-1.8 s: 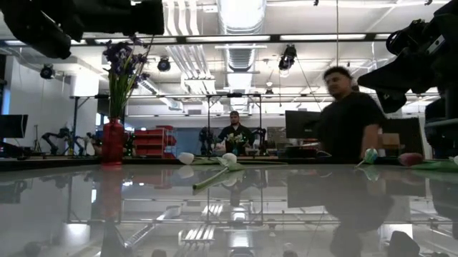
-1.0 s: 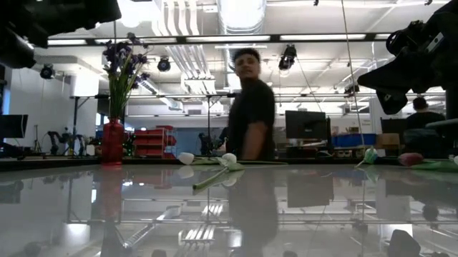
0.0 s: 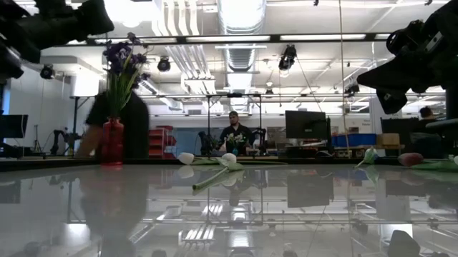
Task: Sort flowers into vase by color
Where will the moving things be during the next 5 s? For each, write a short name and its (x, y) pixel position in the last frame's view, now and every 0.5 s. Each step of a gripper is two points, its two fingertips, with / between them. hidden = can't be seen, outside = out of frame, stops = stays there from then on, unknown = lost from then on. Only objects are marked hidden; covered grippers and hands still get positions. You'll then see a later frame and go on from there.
red glass vase: (112, 141) (112, 141) (112, 141) (112, 141) (110, 142) (107, 142) (107, 142) (107, 142) (107, 142) (103, 142) (99, 142)
bunch of purple flowers: (123, 77) (123, 77) (123, 77) (123, 77) (121, 78) (118, 79) (118, 79) (119, 79) (118, 79) (114, 80) (108, 81)
red tulip: (107, 27) (117, 41) (119, 49) (122, 56) (122, 60) (121, 58) (123, 52) (132, 43) (129, 49) (124, 57) (117, 66)
robot's left gripper: (108, 18)/(108, 18) (123, 31)/(123, 31) (124, 39)/(124, 39) (127, 45)/(127, 45) (127, 52)/(127, 52) (127, 45)/(127, 45) (132, 41)/(132, 41) (136, 29)/(136, 29) (134, 43)/(134, 43) (134, 54)/(134, 54) (124, 58)/(124, 58)

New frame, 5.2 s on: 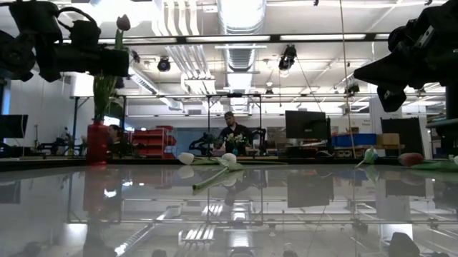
red glass vase: (97, 142) (98, 142) (98, 142) (98, 142) (98, 142) (98, 142) (98, 142) (99, 142) (102, 142) (106, 142) (110, 142)
bunch of purple flowers: (106, 82) (107, 81) (107, 81) (108, 81) (109, 81) (109, 81) (110, 81) (110, 82) (113, 82) (116, 81) (120, 80)
red tulip: (114, 70) (110, 69) (107, 70) (108, 69) (106, 74) (104, 86) (104, 96) (104, 98) (106, 98) (109, 98) (111, 98)
robot's left gripper: (120, 61)/(120, 61) (114, 59)/(114, 59) (112, 60)/(112, 60) (112, 56)/(112, 56) (109, 63)/(109, 63) (107, 77)/(107, 77) (106, 91)/(106, 91) (108, 95)/(113, 96) (102, 95)/(116, 96) (101, 87)/(115, 88) (100, 91)/(116, 91)

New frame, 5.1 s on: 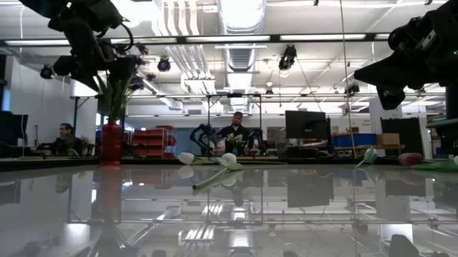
red tulip: (438, 163) (438, 163) (438, 163) (438, 163) (438, 163) (438, 163) (438, 163) (438, 163) (433, 163) (391, 133) (360, 109)
robot's left gripper: (99, 91)/(117, 91) (102, 79)/(115, 79) (93, 71)/(106, 70) (112, 36)/(119, 27) (137, 9)/outside (157, 18)/(154, 1) (176, 0)/outside (187, 7)/outside (167, 44)/(170, 31) (122, 86)/(135, 82) (98, 105)/(121, 103)
robot's right gripper: (356, 82)/(356, 82) (356, 82)/(356, 82) (356, 82)/(356, 82) (350, 65)/(350, 65) (346, 66)/(346, 66) (371, 119)/(371, 119) (410, 138)/(422, 137) (424, 157)/(434, 153) (425, 164)/(425, 164) (347, 113)/(347, 113) (319, 76)/(319, 77)

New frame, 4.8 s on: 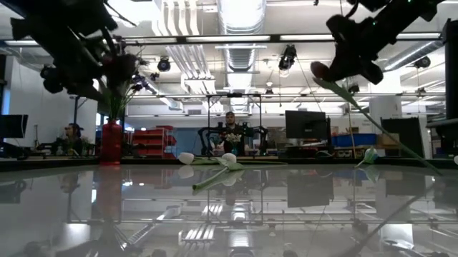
red tulip: (361, 110) (359, 108) (357, 106) (329, 92) (254, 52) (214, 33) (184, 33) (161, 55) (159, 64) (160, 69) (155, 65)
robot's left gripper: (105, 100)/(124, 97) (100, 117)/(126, 114) (115, 120)/(139, 115) (91, 111)/(116, 109) (99, 98)/(116, 92) (88, 95)/(105, 92) (95, 96)/(109, 91) (133, 69)/(136, 58) (159, 61)/(165, 55) (172, 65)/(172, 65) (167, 60)/(167, 60)
robot's right gripper: (321, 80)/(321, 80) (319, 79)/(319, 79) (319, 80)/(319, 80) (294, 63)/(294, 63) (254, 10)/(254, 10) outside outside (177, 25)/(177, 25) (175, 28)/(175, 28) (171, 35)/(171, 36) (171, 31)/(174, 35)

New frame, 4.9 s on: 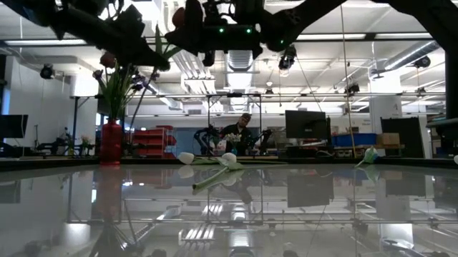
red glass vase: (111, 142) (111, 142) (111, 142) (111, 142) (111, 142) (111, 142) (111, 142) (108, 142) (98, 142) stops
bunch of purple flowers: (122, 80) (122, 80) (122, 80) (122, 80) (122, 80) (122, 80) (120, 80) (116, 80) (105, 81) (98, 81) (99, 81)
red tulip: (111, 99) (111, 99) (111, 99) (111, 99) (111, 99) (111, 99) (110, 99) (107, 99) (97, 99) (90, 99) (92, 99)
red tulip: (155, 67) (152, 56) (145, 59) (142, 64) (141, 62) (140, 65) (139, 67) (132, 71) (126, 73) (122, 73) (121, 74)
robot's left gripper: (166, 66)/(166, 66) (162, 52)/(162, 52) (155, 51)/(155, 51) (150, 57)/(150, 57) (151, 53)/(151, 53) (151, 57)/(151, 57) (146, 59)/(146, 59) (137, 62)/(137, 62) (135, 65)/(135, 65) (126, 66)/(126, 66) (131, 66)/(131, 66)
robot's right gripper: (169, 36)/(170, 38) (186, 12)/(191, 20) (208, 18)/(212, 24) (217, 29)/(220, 33) stops

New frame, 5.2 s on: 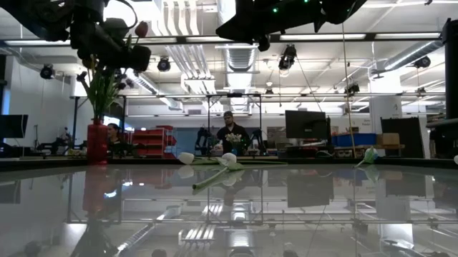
red glass vase: (97, 142) (100, 142) (105, 142) (109, 142) (114, 142) (115, 142) (110, 142) stops
bunch of purple flowers: (102, 81) (108, 81) (112, 81) (117, 80) (122, 80) (123, 80) (118, 80) stops
red tulip: (94, 99) (99, 99) (104, 99) (108, 99) (114, 99) (114, 98) (109, 99) stops
red tulip: (121, 74) (124, 73) (127, 72) (131, 71) (134, 69) (134, 68) (132, 71) (133, 64) (129, 54) (109, 26) (87, 34)
robot's left gripper: (131, 66)/(131, 66) (136, 67)/(136, 67) (139, 63)/(139, 63) (145, 62)/(145, 62) (148, 61)/(148, 61) (142, 56)/(142, 56) (143, 64)/(143, 64) (144, 54)/(144, 54) (146, 52)/(146, 52) (127, 22)/(127, 22) (76, 31)/(76, 31)

